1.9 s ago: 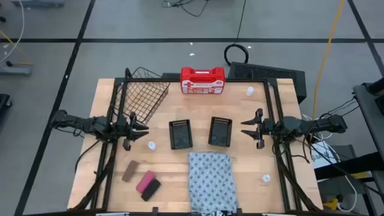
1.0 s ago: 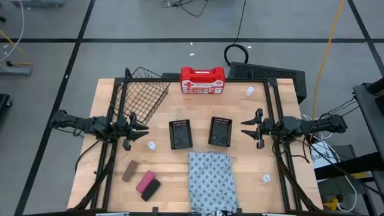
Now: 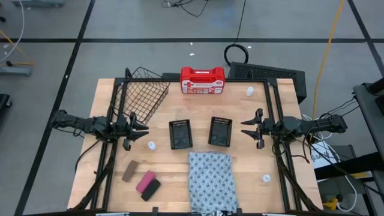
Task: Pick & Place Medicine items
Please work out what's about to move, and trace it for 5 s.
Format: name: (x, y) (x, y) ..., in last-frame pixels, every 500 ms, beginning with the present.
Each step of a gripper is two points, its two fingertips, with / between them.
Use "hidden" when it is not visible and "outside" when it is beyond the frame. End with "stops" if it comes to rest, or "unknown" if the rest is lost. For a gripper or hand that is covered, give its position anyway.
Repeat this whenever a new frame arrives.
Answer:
robot's right gripper: (239, 132)/(239, 126) (239, 132)/(239, 126) (239, 132)/(239, 126) (239, 132)/(239, 126) (239, 132)/(239, 126) (239, 132)/(239, 126) (243, 127)/(242, 122) (242, 111)/(247, 103) (240, 110)/(248, 105) (246, 106)/(256, 103) (245, 102)/(255, 100)

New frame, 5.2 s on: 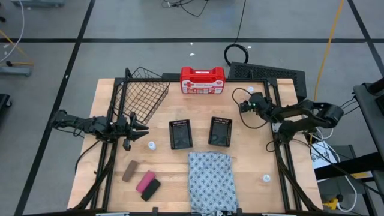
robot's right gripper: (244, 100)/(254, 98) (244, 95)/(254, 95) (243, 93)/(253, 93) (245, 94)/(252, 94) (247, 94)/(250, 94) (242, 96)/(250, 95) (243, 93)/(252, 91) (243, 89)/(252, 89) (244, 89)/(251, 89) (246, 90)/(250, 90) (243, 93)/(244, 92)

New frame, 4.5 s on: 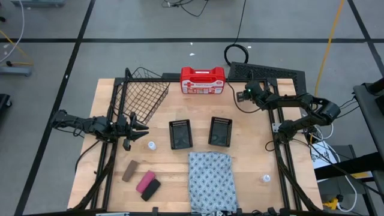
small white medicine bottle: hidden hidden hidden hidden hidden hidden hidden hidden (233, 109) (235, 117) (239, 121)
robot's right gripper: (246, 90)/(250, 90) (243, 93)/(244, 92) (239, 90)/(244, 88) (241, 84)/(250, 81) (241, 88)/(249, 85) (242, 88)/(248, 87) (239, 96)/(243, 94) (230, 109)/(233, 106) (228, 108)/(231, 105) (230, 119)/(233, 115) (237, 123)/(240, 119)

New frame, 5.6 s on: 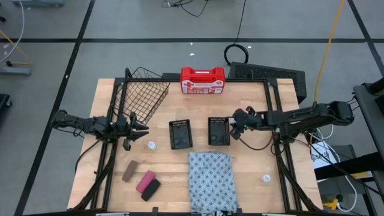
small white medicine bottle: (232, 121) (238, 115) (244, 112) (236, 116) (223, 121) (216, 125) (215, 125) (214, 126) (214, 125) hidden hidden
robot's right gripper: (230, 123)/(233, 119) (234, 115)/(238, 112) (243, 109)/(248, 106) (227, 112)/(230, 109) (215, 122)/(217, 117) (213, 127)/(215, 123) (212, 127)/(214, 123) (211, 127)/(213, 122) (212, 125)/(214, 121) (212, 128)/(214, 124) (212, 129)/(214, 123)

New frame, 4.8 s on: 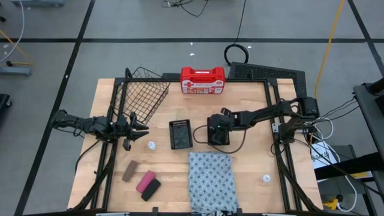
robot's right gripper: (212, 129)/(214, 123) (212, 129)/(214, 123) (215, 128)/(217, 122) (229, 163)/(225, 156) (257, 197)/(247, 190) (245, 200)/(239, 185) (261, 187)/(261, 173) (266, 180)/(268, 168) (264, 182)/(267, 171) (267, 183)/(269, 172) (262, 180)/(263, 175)

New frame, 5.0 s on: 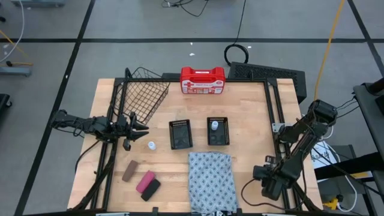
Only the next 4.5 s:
clear bottle with white cap: hidden (247, 167) (246, 167) (245, 166) (239, 160) (231, 150) (223, 141) (218, 136) (224, 130) hidden
robot's right gripper: (262, 180)/(263, 175) (242, 167)/(243, 162) (249, 172)/(249, 166) (243, 169)/(243, 163) (240, 165)/(240, 159) (229, 152)/(230, 146) (220, 142)/(222, 136) (217, 138)/(218, 133) (226, 130)/(226, 125) (225, 130)/(225, 125)

